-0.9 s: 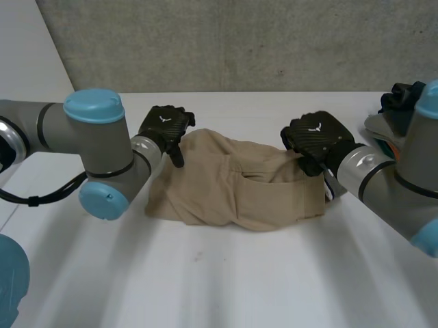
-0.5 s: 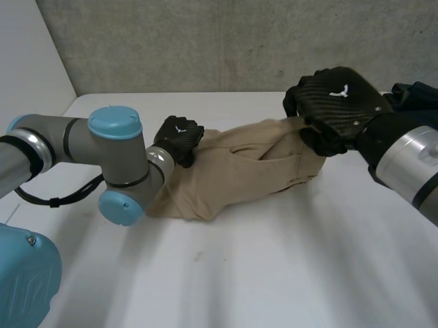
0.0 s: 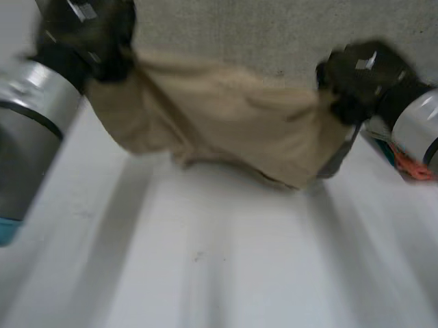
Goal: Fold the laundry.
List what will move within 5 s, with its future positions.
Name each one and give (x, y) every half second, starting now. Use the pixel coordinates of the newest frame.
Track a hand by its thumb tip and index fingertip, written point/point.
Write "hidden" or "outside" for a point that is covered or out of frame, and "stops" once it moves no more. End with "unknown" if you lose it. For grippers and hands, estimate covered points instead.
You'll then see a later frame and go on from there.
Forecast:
khaki shorts: (222, 120) (202, 96) (216, 179) (216, 186) (219, 186) (209, 145) (220, 152) (216, 72) (231, 161) stops
left black-gloved robot hand: (122, 72)/(130, 51) outside (154, 113)/(153, 51) (133, 258)/(143, 215) (157, 256)/(166, 231) (126, 123)/(132, 99) (149, 104)/(154, 85) (133, 52)/(137, 38) (159, 178)/(163, 160) (152, 164)/(155, 148) (147, 172)/(151, 156)
right black-gloved robot hand: (334, 109)/(322, 87) outside (303, 128)/(300, 70) (300, 250)/(267, 204) (294, 220)/(281, 202) (339, 143)/(328, 131) (309, 138)/(300, 126) (311, 96)/(299, 75) (302, 226)/(286, 193) (300, 209)/(281, 167) (302, 199)/(285, 165)

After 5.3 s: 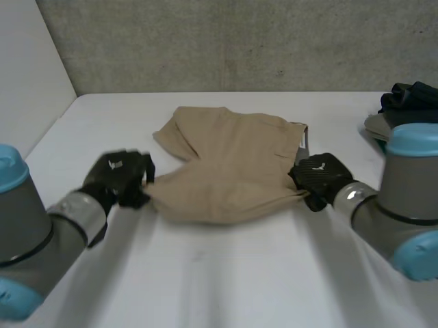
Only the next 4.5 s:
khaki shorts: (229, 164) (231, 204) (231, 220) (230, 218) (229, 217) (227, 217) (226, 215) (225, 213) (229, 217) (233, 224)
left black-gloved robot hand: (146, 198)/(151, 181) (149, 187)/(159, 161) (160, 182)/(169, 161) (147, 175)/(152, 163) (149, 175)/(155, 157) (153, 196)/(164, 165) (145, 227)/(160, 184) (145, 276)/(162, 231) (153, 316)/(168, 284) (152, 311)/(166, 282)
right black-gloved robot hand: (307, 200)/(296, 184) (329, 232)/(315, 217) (338, 246)/(323, 232) (337, 247)/(322, 233) (338, 249)/(322, 234) (333, 243)/(317, 229) (325, 231)/(310, 218) (325, 215)/(314, 202) (342, 220)/(331, 207) (357, 249)/(340, 234)

